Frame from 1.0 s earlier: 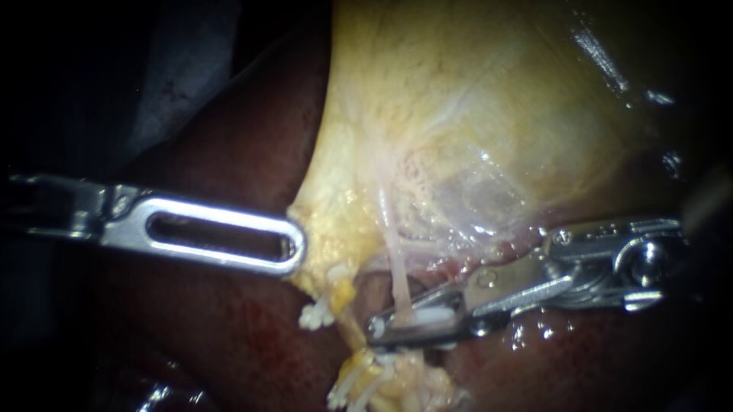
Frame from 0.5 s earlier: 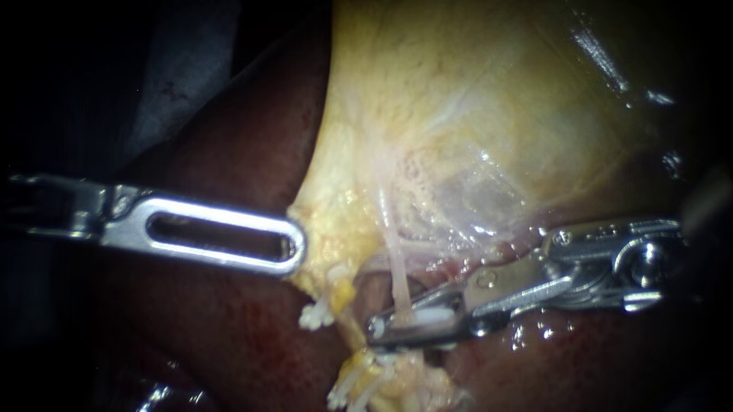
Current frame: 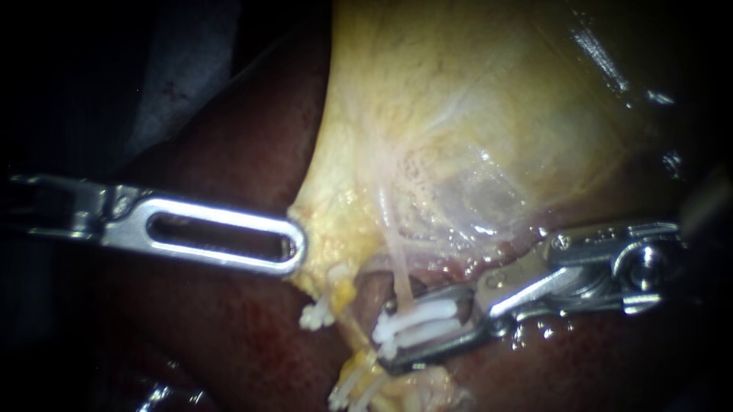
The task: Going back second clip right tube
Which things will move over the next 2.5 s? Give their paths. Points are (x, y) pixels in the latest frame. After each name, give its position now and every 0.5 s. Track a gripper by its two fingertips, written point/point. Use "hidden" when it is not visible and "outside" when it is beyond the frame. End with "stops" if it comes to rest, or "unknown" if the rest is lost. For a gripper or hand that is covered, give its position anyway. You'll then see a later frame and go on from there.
yellowish gallbladder: (472, 133) (472, 133) (472, 133) (472, 133) (475, 133) (488, 133)
left gripper: (306, 251)/(302, 241) (306, 251)/(302, 241) (305, 251)/(301, 241) (305, 251)/(302, 241) (309, 250)/(306, 240) (353, 263)/(346, 257)
right gripper: (386, 306)/(381, 363) (405, 286)/(396, 362) (449, 256)/(456, 327) (483, 196)/(493, 279) (499, 172)/(510, 260) (502, 173)/(512, 260)

